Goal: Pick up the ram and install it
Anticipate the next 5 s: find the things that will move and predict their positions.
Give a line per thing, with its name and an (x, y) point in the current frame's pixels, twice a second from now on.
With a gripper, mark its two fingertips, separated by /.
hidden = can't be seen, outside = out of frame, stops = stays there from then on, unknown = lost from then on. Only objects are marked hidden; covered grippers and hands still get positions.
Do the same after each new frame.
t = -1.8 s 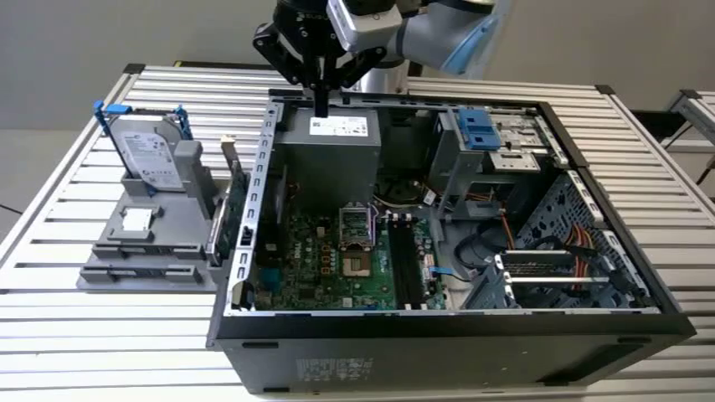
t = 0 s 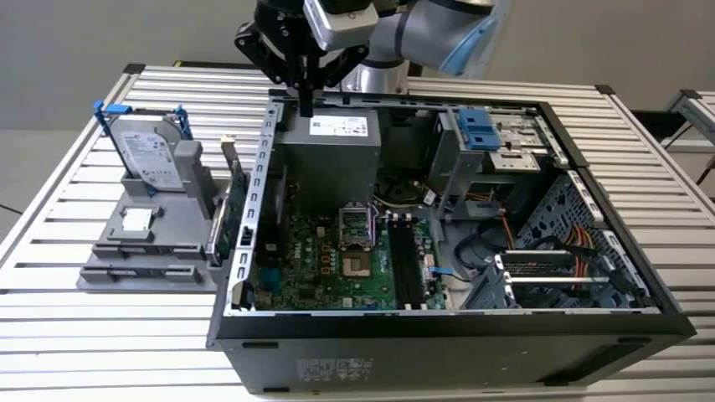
gripper: (308, 112)/(308, 112) (304, 111)/(304, 111) (300, 111)/(300, 111) (297, 111)/(297, 111) (294, 111)/(294, 111) (291, 111)/(291, 111) (287, 111)/(287, 111) (283, 111)/(283, 111) (278, 111)/(278, 111) (272, 111)/(272, 111) (269, 110)/(269, 110)

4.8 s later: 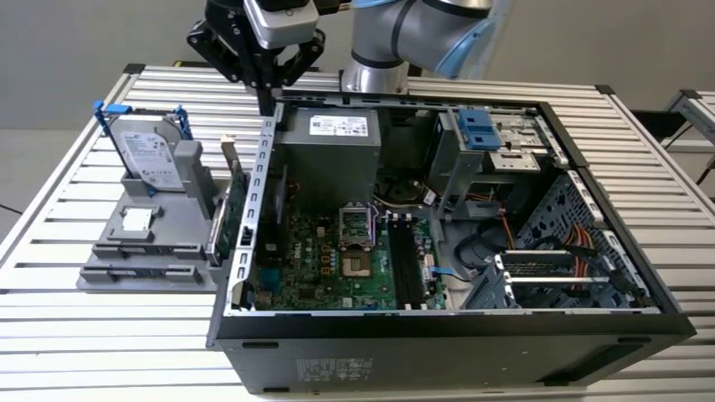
gripper: (270, 111)/(270, 111) (267, 110)/(267, 110) (264, 110)/(264, 110) (260, 110)/(260, 110) (256, 110)/(256, 110) (252, 110)/(252, 110) (248, 110)/(248, 110) (245, 110)/(245, 110) (240, 110)/(240, 110) (234, 110)/(234, 110) (228, 109)/(228, 109)

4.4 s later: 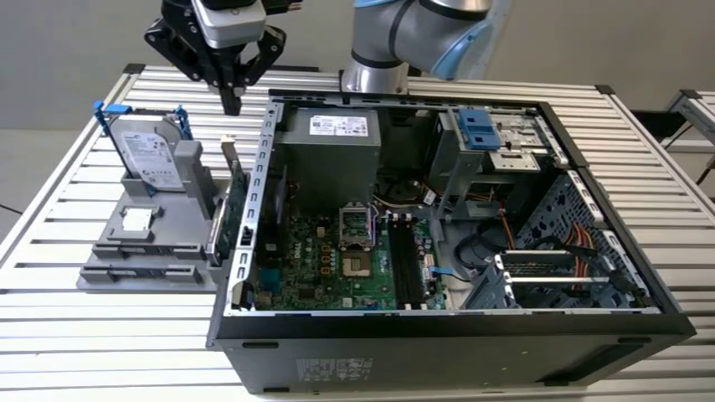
gripper: (236, 110)/(236, 110) (229, 110)/(229, 110) (223, 109)/(223, 109) (216, 109)/(216, 109) (209, 109)/(209, 109) (201, 109)/(201, 109) (194, 108)/(194, 108) (187, 108)/(187, 108) (179, 108)/(179, 108) (172, 108)/(172, 108) (166, 108)/(166, 108)

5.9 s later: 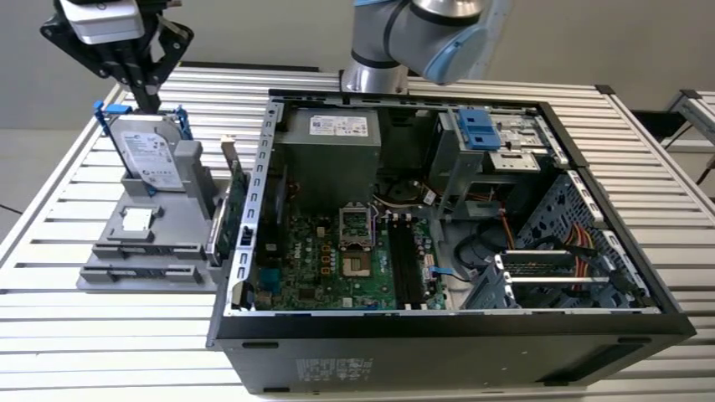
gripper: (153, 107)/(153, 107) (143, 107)/(143, 107) (133, 107)/(133, 107) (126, 107)/(126, 107) (120, 106)/(120, 106) (117, 106)/(117, 106) stops

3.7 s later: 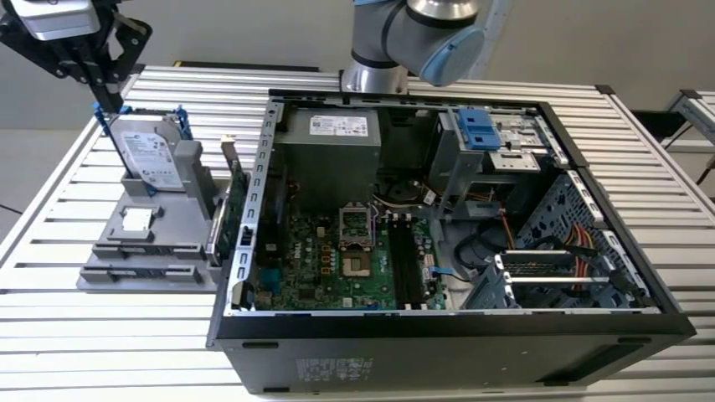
gripper: (114, 106)/(114, 106) (113, 107)/(113, 107) (113, 107)/(113, 107) (112, 108)/(112, 108) (111, 111)/(111, 111) (108, 115)/(108, 115) (105, 118)/(105, 118) (102, 121)/(102, 121) (100, 125)/(100, 125) (97, 128)/(97, 128) (95, 132)/(95, 132)

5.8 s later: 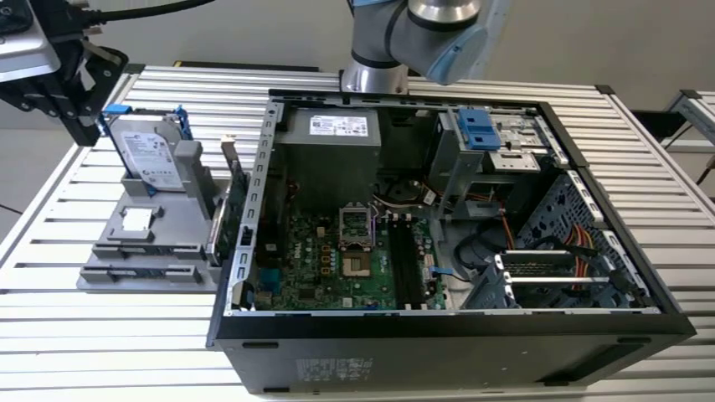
gripper: (90, 138)/(90, 138) (88, 142)/(88, 142) (85, 146)/(85, 146) (82, 150)/(82, 150) (80, 153)/(80, 153) stops

